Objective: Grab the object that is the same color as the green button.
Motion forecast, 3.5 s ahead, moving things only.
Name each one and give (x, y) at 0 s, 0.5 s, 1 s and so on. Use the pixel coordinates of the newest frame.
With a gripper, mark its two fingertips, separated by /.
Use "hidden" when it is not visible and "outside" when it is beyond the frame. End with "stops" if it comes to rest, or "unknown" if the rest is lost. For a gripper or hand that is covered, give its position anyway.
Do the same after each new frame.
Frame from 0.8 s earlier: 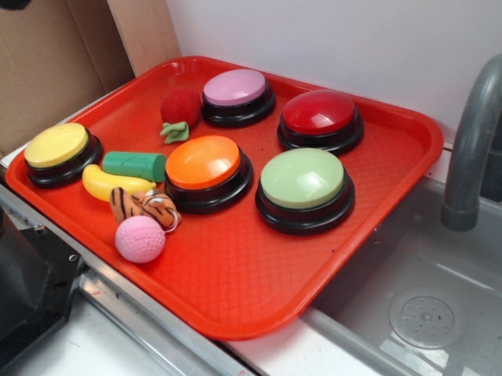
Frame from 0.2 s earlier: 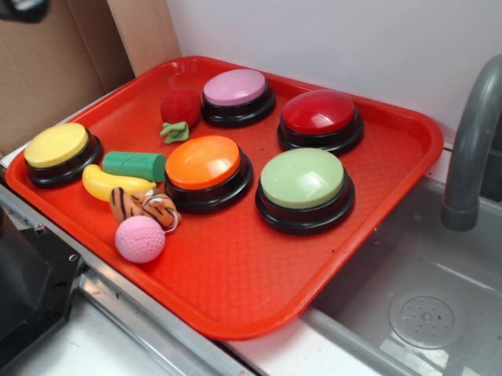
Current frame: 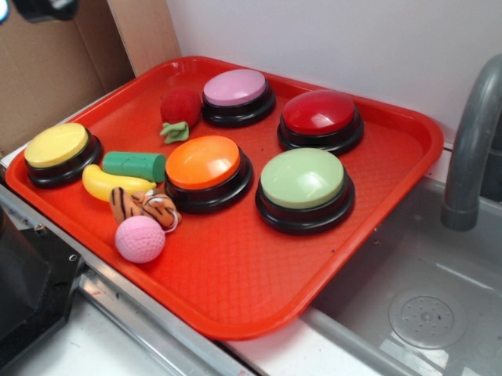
green cylinder block: (134, 166) (134, 166) (134, 166) (140, 163) (147, 161) (141, 157) (140, 97) (143, 34)
yellow toy banana: (114, 186) (114, 186) (114, 186) (105, 190) (96, 201) stops
robot's right gripper: (6, 36)/(61, 32) (54, 87)/(120, 68) (92, 143)/(150, 119) (116, 176)/(167, 150) (128, 195)/(177, 169) (130, 192)/(169, 173) (124, 129)/(168, 119) (139, 57)/(181, 55)

